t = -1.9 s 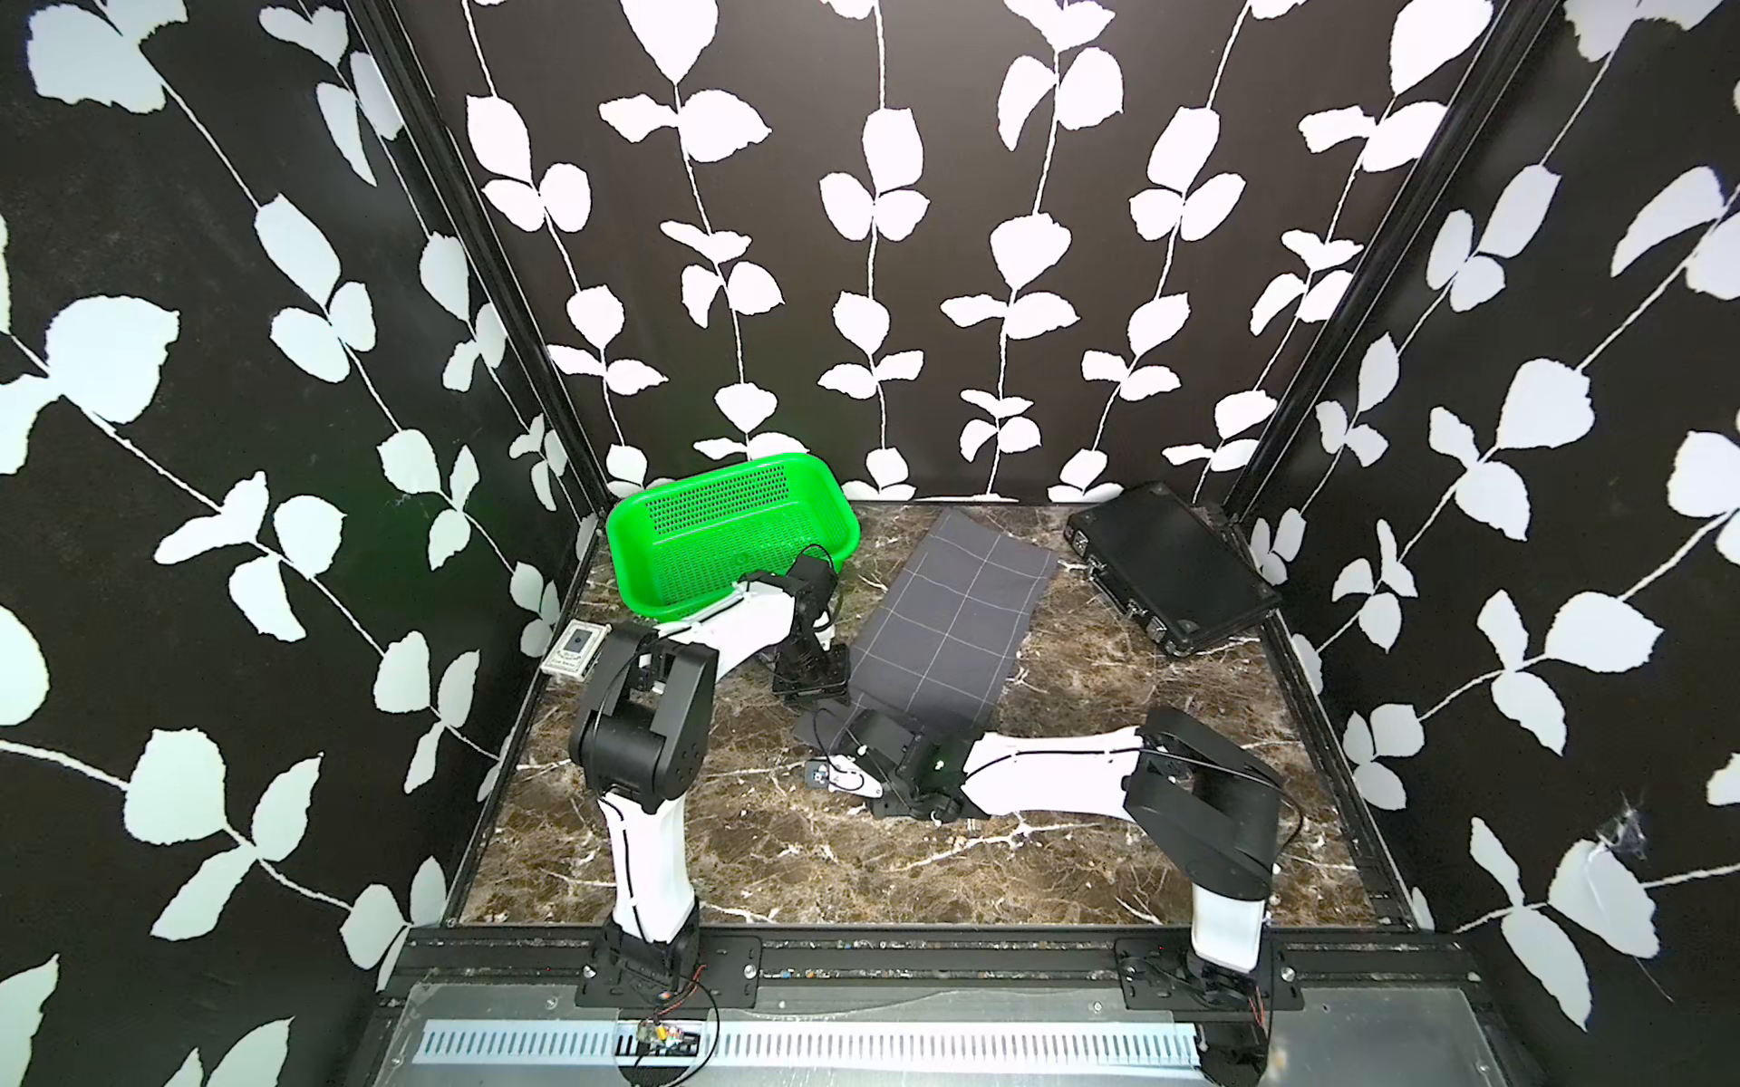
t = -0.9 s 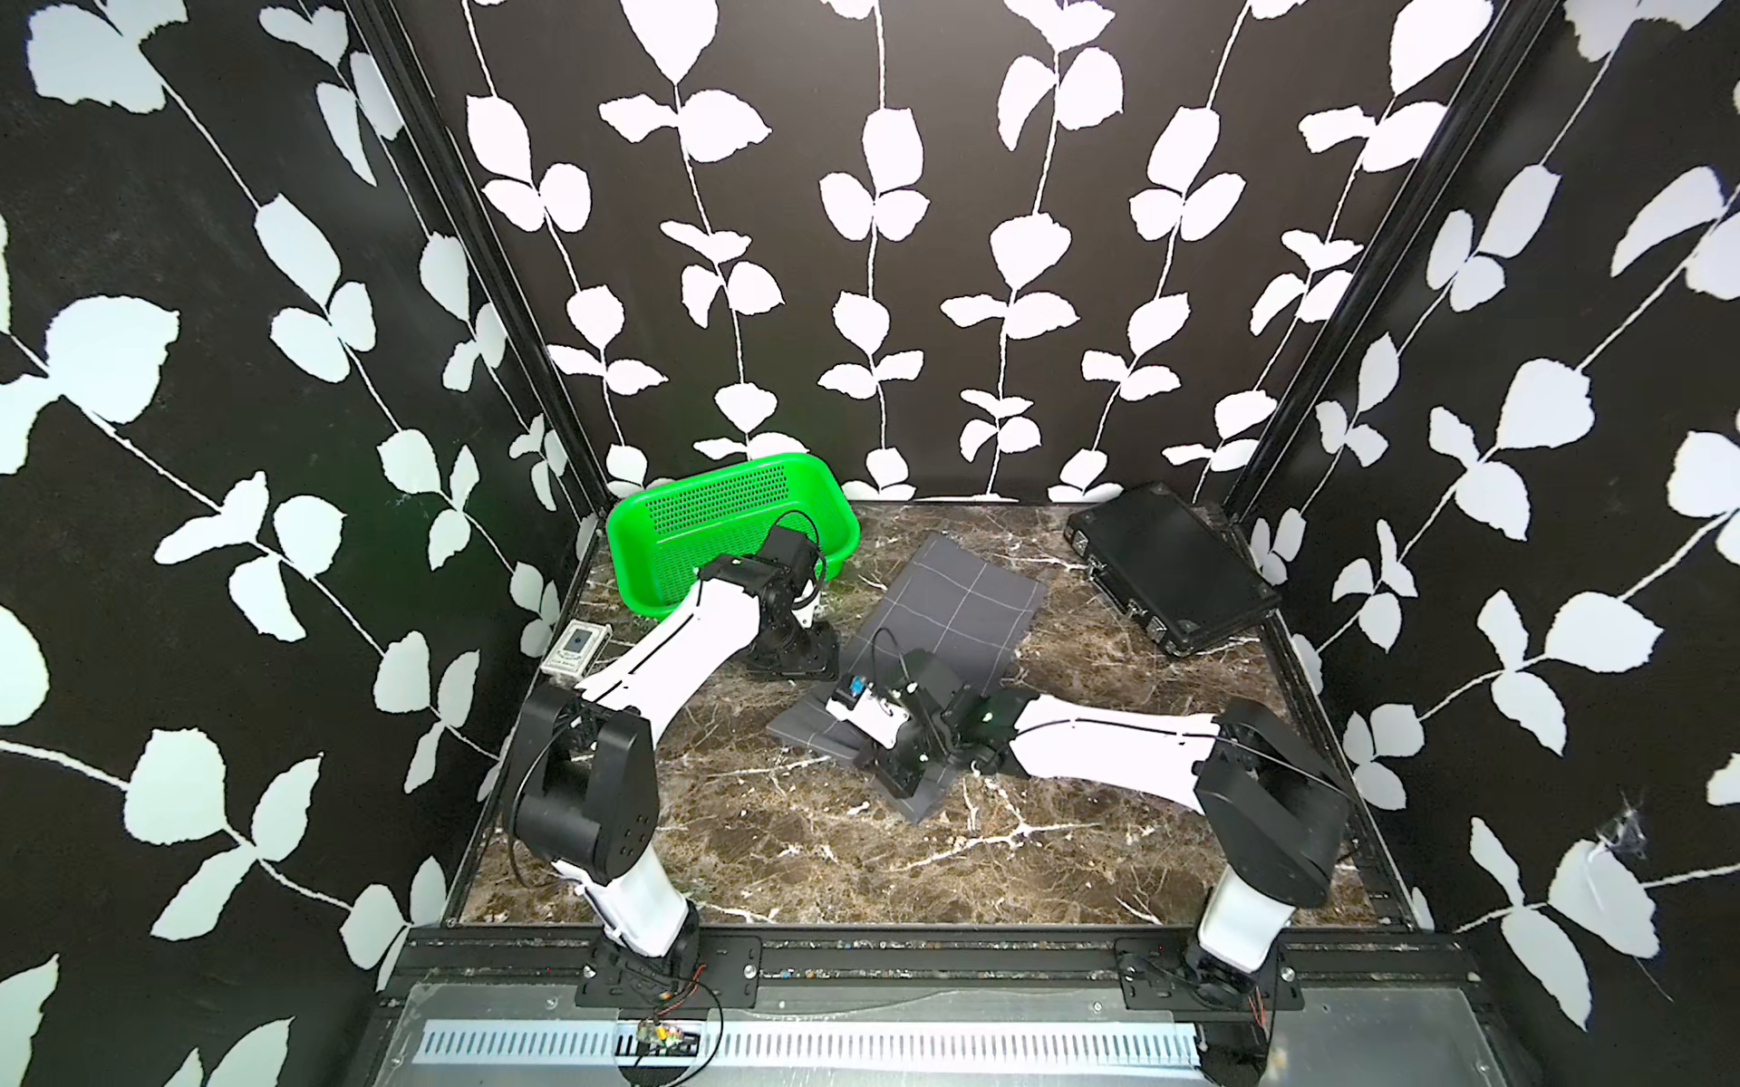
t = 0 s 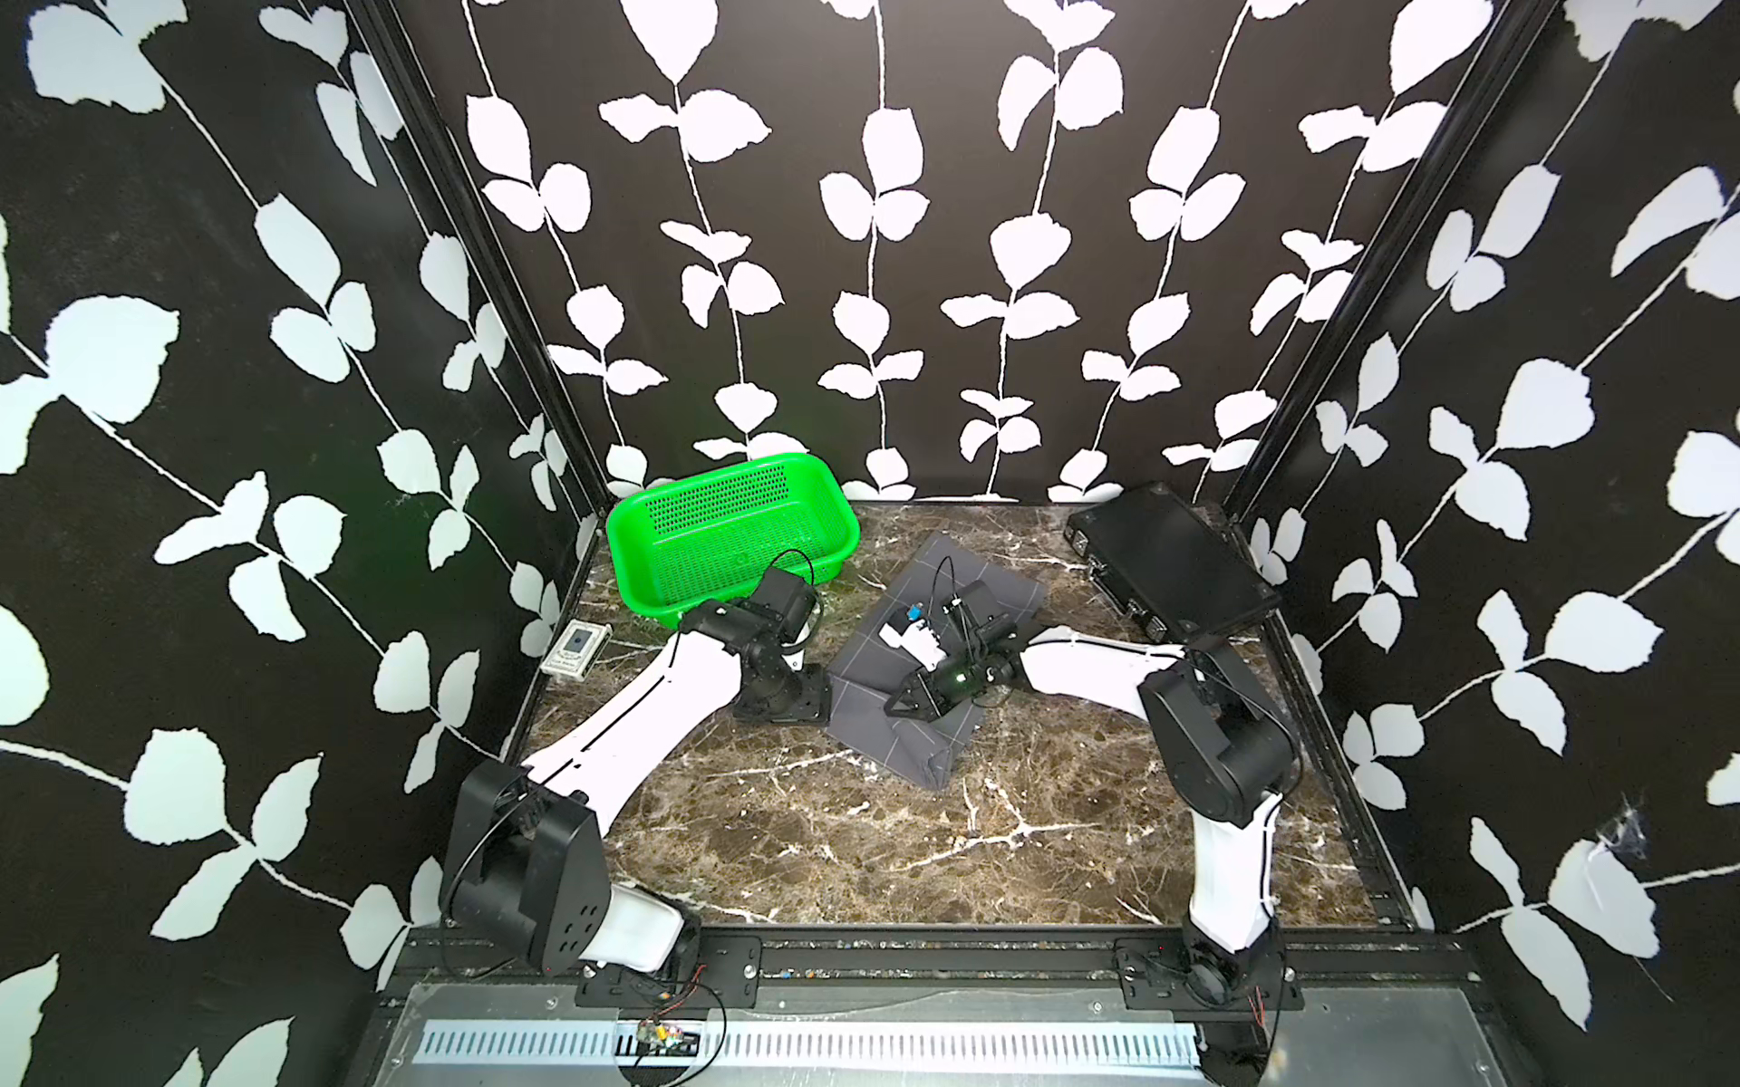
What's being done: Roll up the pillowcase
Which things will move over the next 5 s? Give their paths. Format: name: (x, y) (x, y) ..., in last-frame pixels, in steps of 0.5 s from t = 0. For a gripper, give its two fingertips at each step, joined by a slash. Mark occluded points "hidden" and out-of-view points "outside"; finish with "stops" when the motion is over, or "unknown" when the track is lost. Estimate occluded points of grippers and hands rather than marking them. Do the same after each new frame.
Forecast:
robot's left gripper: (779, 718)/(827, 716) (800, 700)/(845, 698) (801, 674)/(845, 674) (795, 672)/(834, 673) (814, 669)/(843, 670) (826, 664)/(847, 664) (830, 663)/(850, 663) (815, 669)/(834, 673) (803, 665)/(834, 674) (814, 692)/(859, 685) (846, 737)/(877, 712)
robot's right gripper: (887, 711)/(892, 707) (892, 691)/(900, 684) (907, 697)/(914, 691) (912, 706)/(922, 696) (910, 708)/(921, 697) (919, 710)/(920, 709) (930, 711)/(932, 710) (931, 717)/(935, 713) (936, 723)/(948, 708) (936, 715)/(953, 695) (951, 707)/(976, 677)

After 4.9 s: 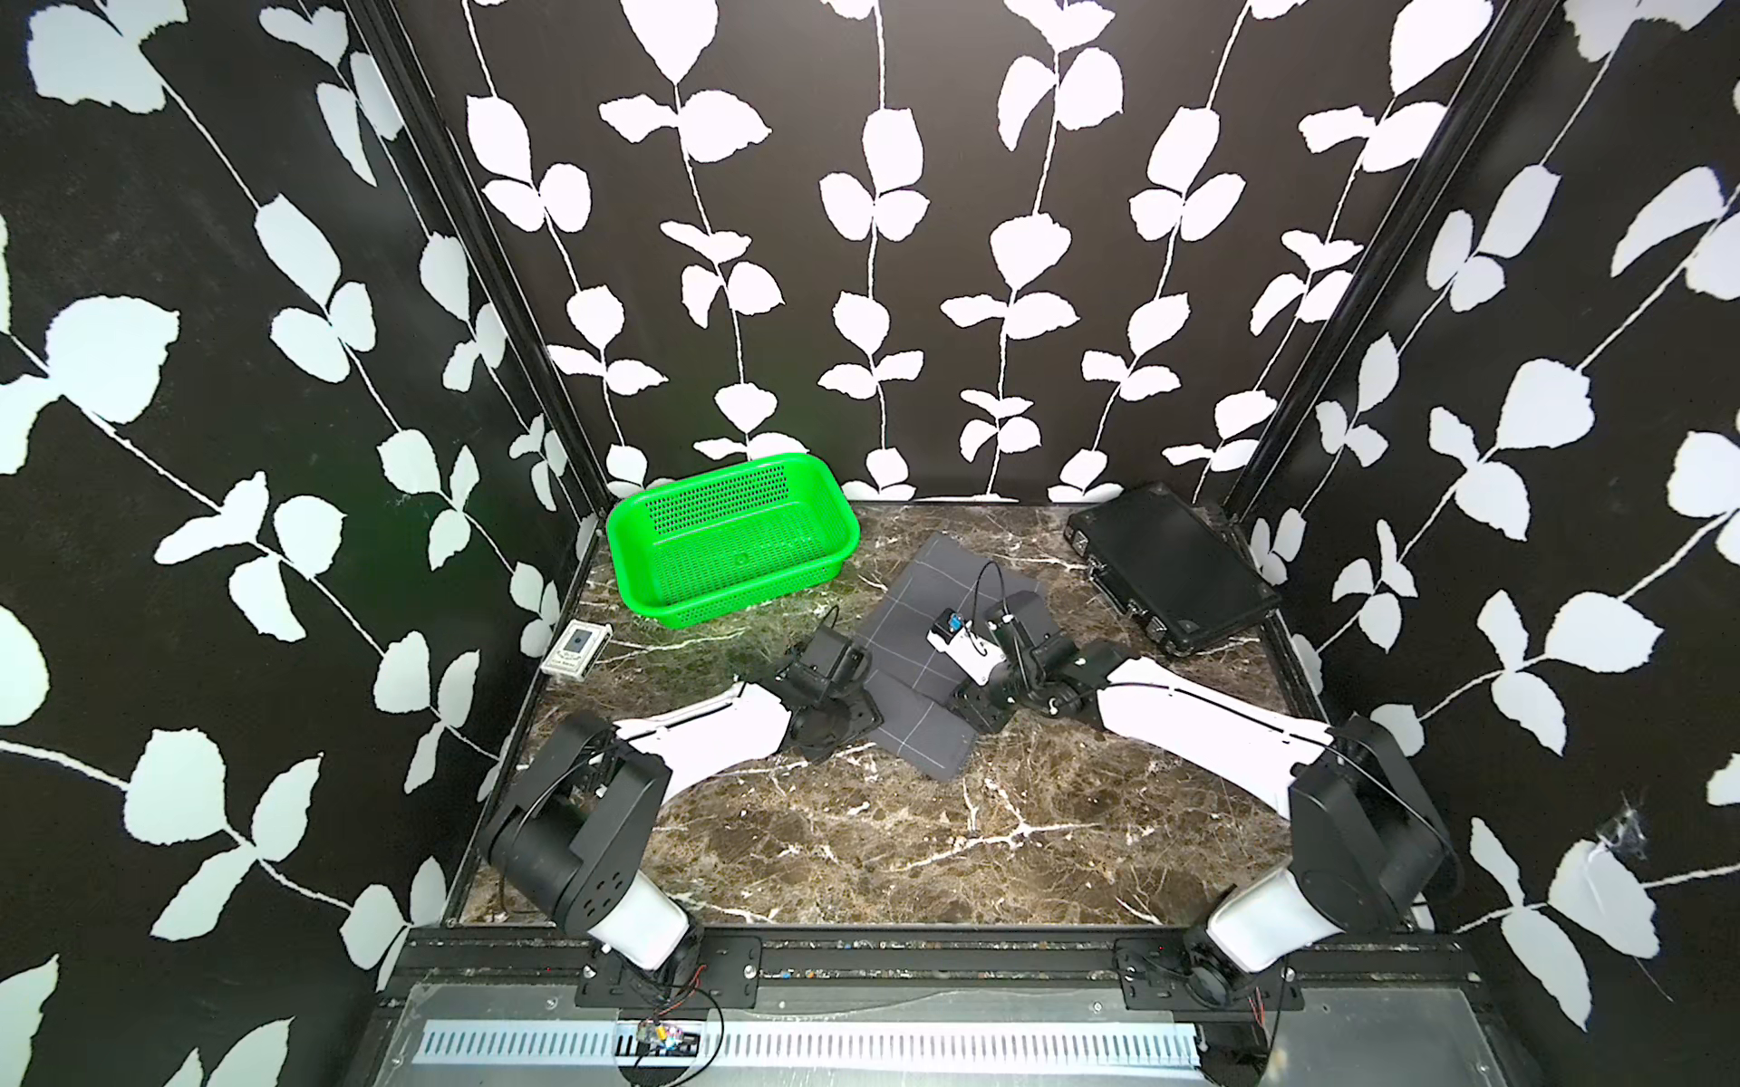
dark grey checked pillowcase: (932, 655) (935, 655) (933, 671) (928, 694) (927, 690) stops
robot's left gripper: (837, 739)/(873, 716) (864, 725)/(880, 711) (863, 726)/(863, 726) (831, 747)/(837, 746) (853, 714)/(874, 710) (882, 693)/(895, 689) (886, 677)/(906, 671) (867, 656)/(892, 653) (849, 626)/(876, 629) (861, 617)/(885, 619) (868, 624)/(886, 627)
robot's right gripper: (949, 705)/(972, 677) (958, 707)/(983, 677) (953, 714)/(978, 682) (947, 720)/(972, 687) (948, 723)/(974, 689) (953, 723)/(977, 687) (920, 762)/(937, 724) (918, 757)/(930, 723) (931, 721)/(957, 697) (906, 708)/(931, 694) (899, 693)/(905, 690)

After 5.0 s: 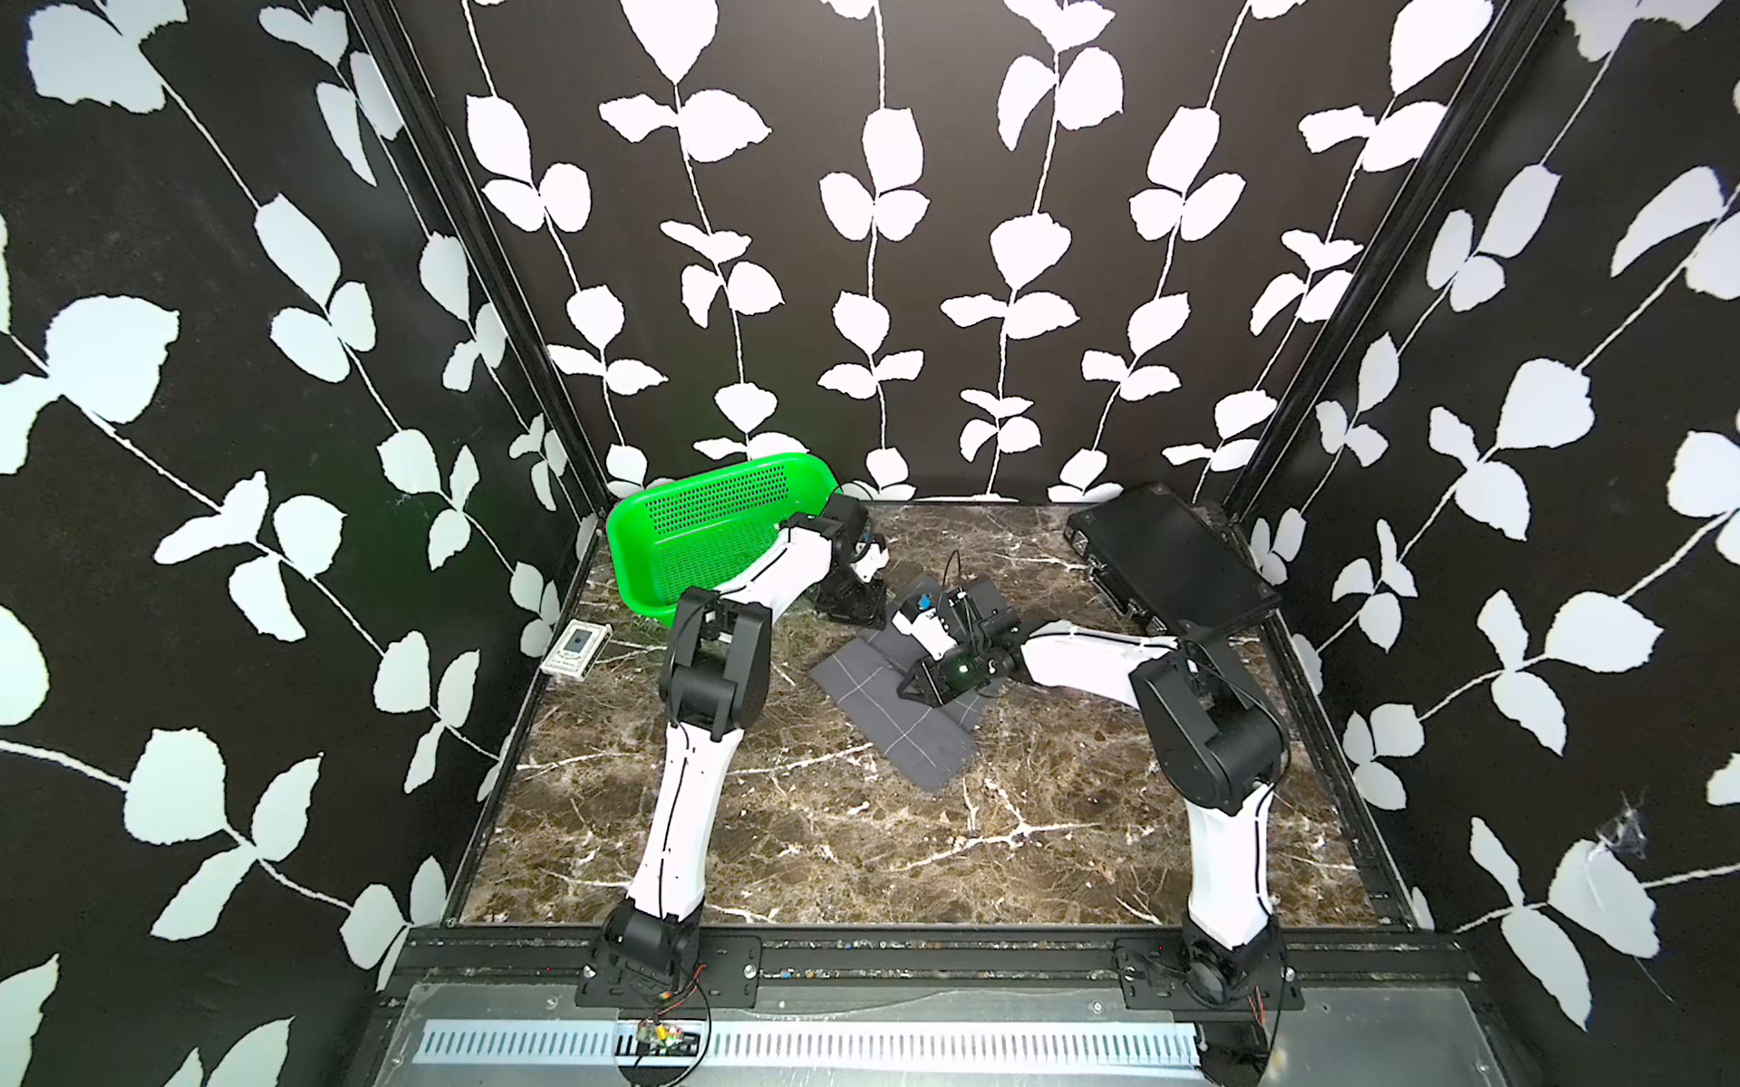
dark grey checked pillowcase: (919, 682) (913, 679) (908, 677) (910, 675) (912, 674) (913, 674) (913, 674) (911, 682) (908, 682) (900, 695) (886, 758)
robot's left gripper: (868, 624)/(886, 627) (868, 627)/(884, 631) (869, 629)/(884, 633) (865, 628)/(885, 632) (837, 612)/(864, 621) (824, 652)/(850, 661) (826, 665)/(848, 671) (823, 702)/(847, 705) (815, 713)/(840, 717) (805, 698)/(837, 707) (850, 661)/(878, 675)
robot's right gripper: (899, 693)/(905, 690) (887, 684)/(890, 682) (878, 681)/(880, 678) (876, 699)/(884, 685) (883, 685)/(897, 661) (888, 747)/(900, 718) (876, 755)/(888, 712) (877, 780)/(880, 731) (883, 756)/(881, 727) (882, 760)/(881, 757) (871, 819)/(871, 816)

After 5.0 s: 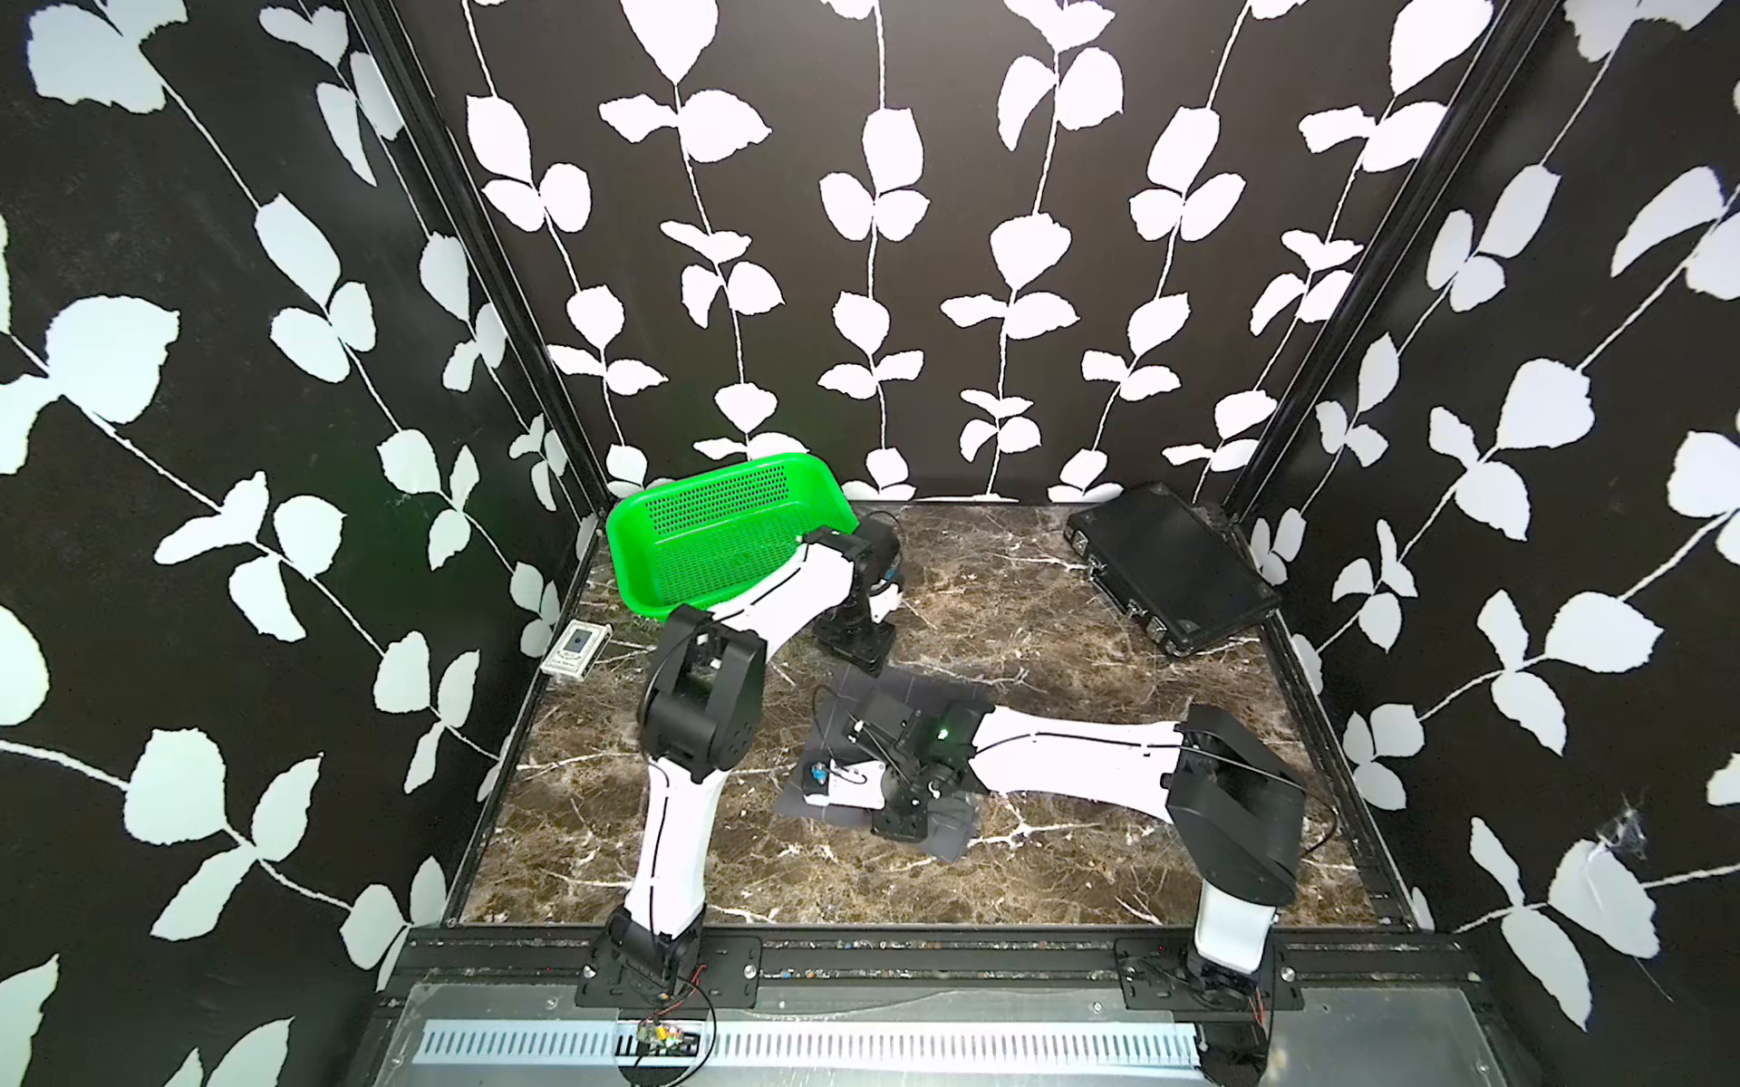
robot's left gripper: (849, 661)/(878, 675) (870, 680)/(893, 693) (877, 689)/(899, 701) (884, 689)/(905, 698) (871, 654)/(897, 665) (813, 661)/(845, 672) (799, 713)/(829, 722) stops
robot's right gripper: (871, 819)/(871, 816) (850, 810)/(850, 807) (848, 789)/(849, 782) (852, 758)/(853, 749) (861, 760)/(863, 749) (866, 764)/(868, 753) (881, 764)/(886, 748) (904, 783)/(908, 765) (927, 783)/(930, 770) (874, 824)/(875, 782) (873, 804)/(873, 771)

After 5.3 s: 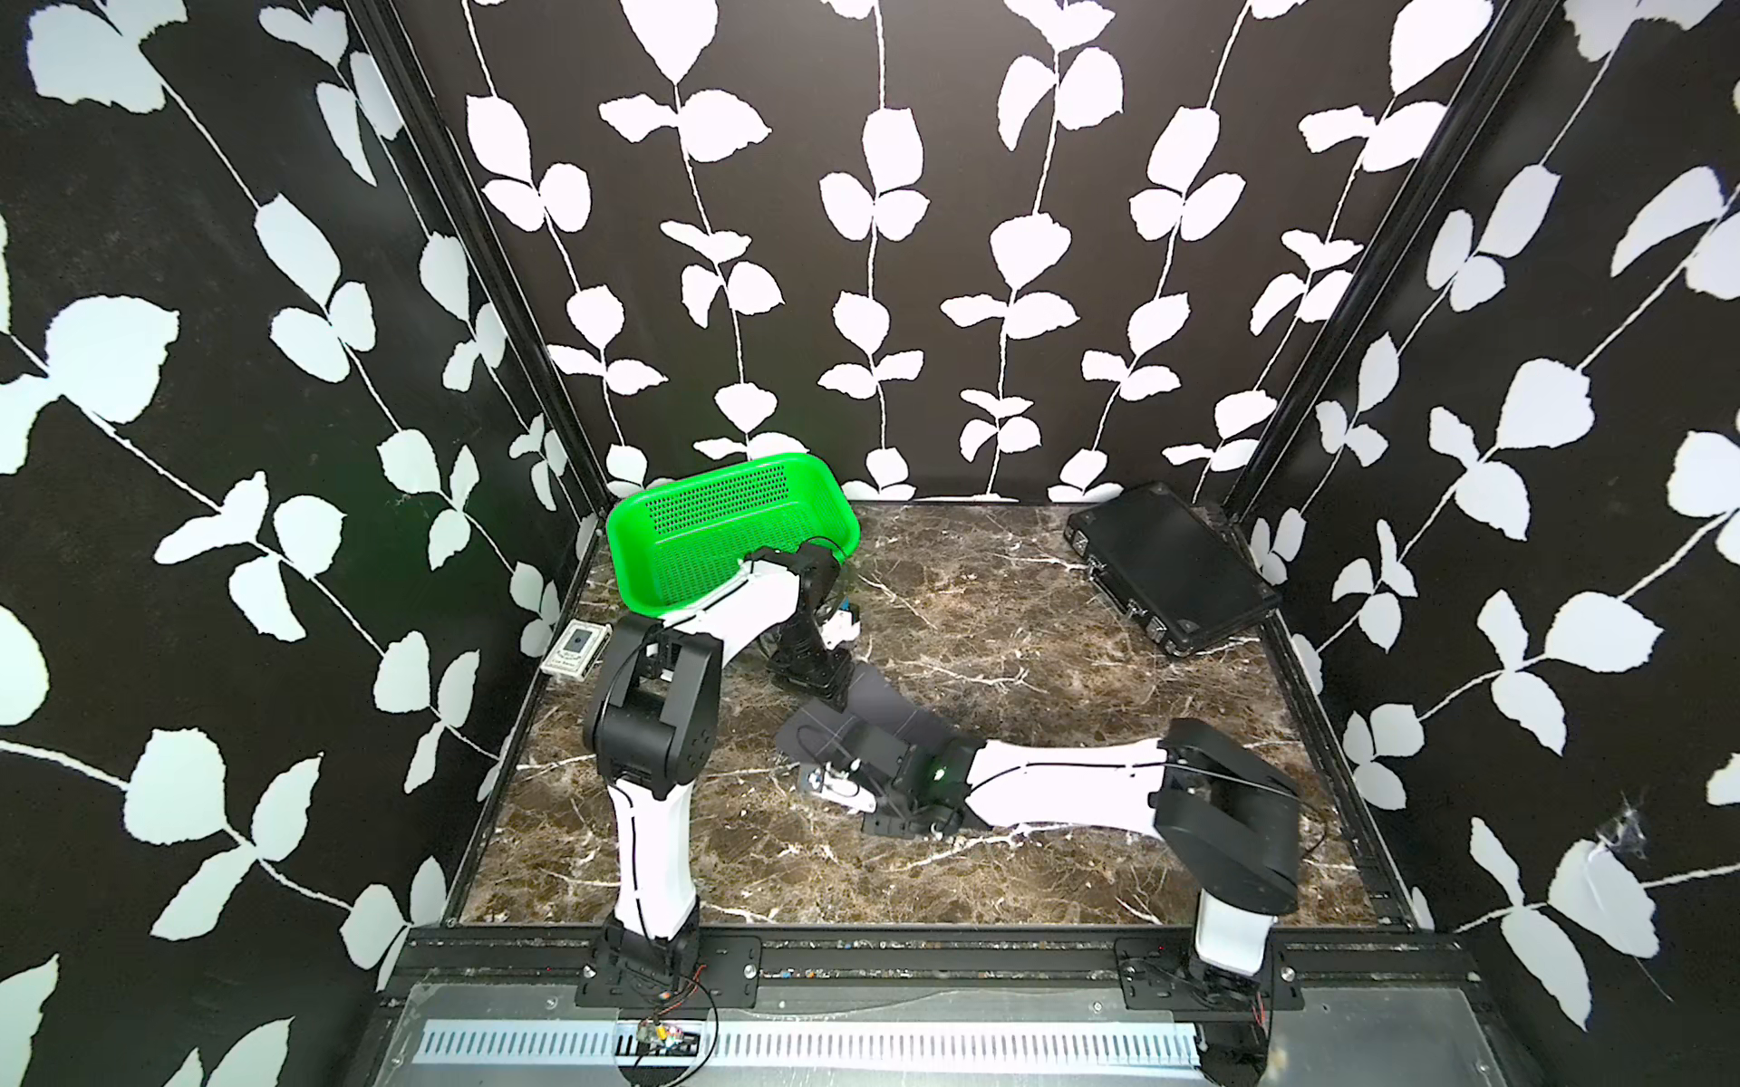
dark grey checked pillowcase: (878, 742) (889, 737) (901, 732) (890, 764) (889, 784) (892, 799) (904, 801) (908, 798) (905, 785) (909, 769) (913, 760)
robot's left gripper: (812, 699)/(842, 709) (807, 632)/(841, 645) (808, 634)/(843, 646) (837, 648)/(867, 658) (872, 717)/(891, 724) (871, 730)/(887, 739) (867, 733)/(881, 743) (867, 726)/(885, 738) (871, 672)/(895, 686) (841, 681)/(870, 696) (860, 683)/(884, 697)
robot's right gripper: (870, 788)/(870, 782) (880, 760)/(883, 757) (900, 726)/(903, 725) (882, 789)/(884, 785) (890, 816)/(892, 810) (897, 832)/(899, 826) (909, 836)/(912, 830) (912, 816)/(916, 812) (905, 817)/(909, 814) (908, 786)/(913, 785) (909, 781)/(913, 781)

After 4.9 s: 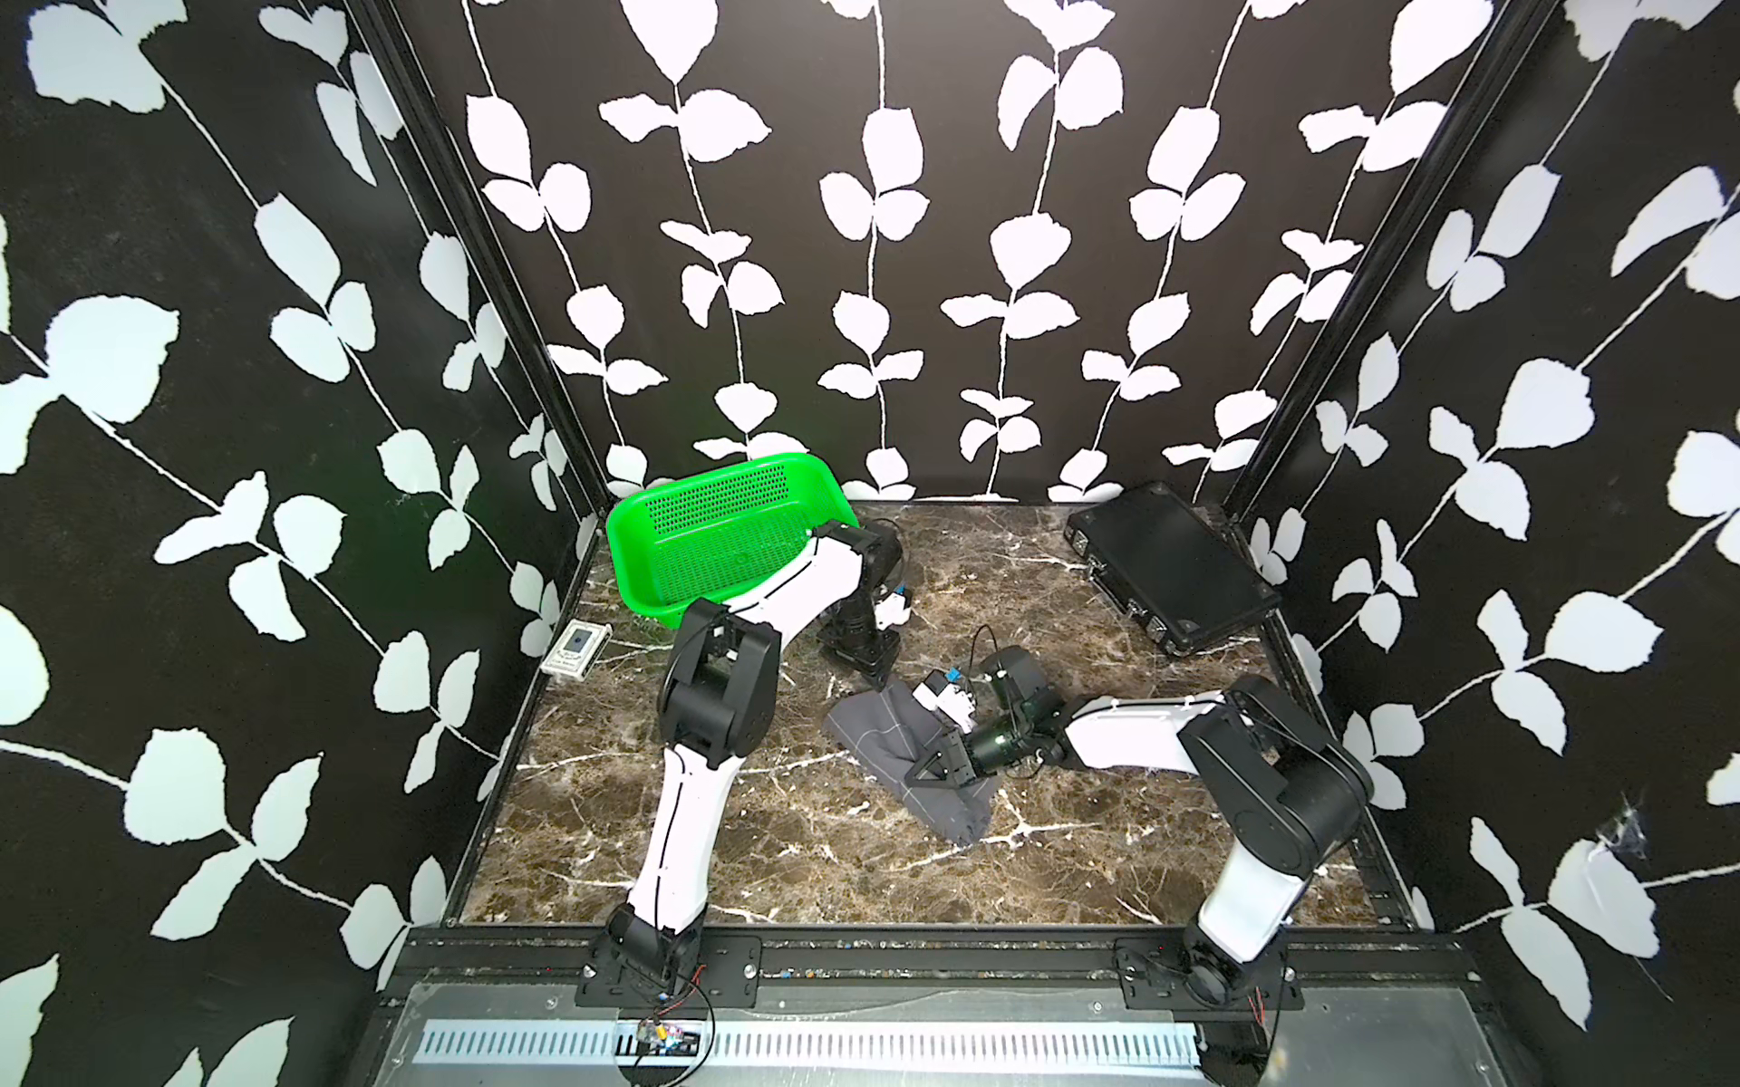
robot's left gripper: (856, 676)/(883, 691) (841, 692)/(862, 709) (827, 692)/(847, 711) (831, 661)/(857, 681) (819, 656)/(853, 673) (841, 681)/(873, 695) (844, 670)/(875, 684) (830, 668)/(873, 671) (873, 738)/(912, 723) (902, 729)/(915, 719) (878, 676)/(880, 674)
robot's right gripper: (907, 782)/(912, 782) (910, 778)/(914, 777) (923, 743)/(927, 745) (940, 729)/(945, 733) (945, 725)/(953, 729) (957, 724)/(972, 724) (972, 747)/(987, 741) (971, 771)/(980, 767) (968, 775)/(977, 771) (967, 777)/(976, 773) (967, 723)/(990, 711)

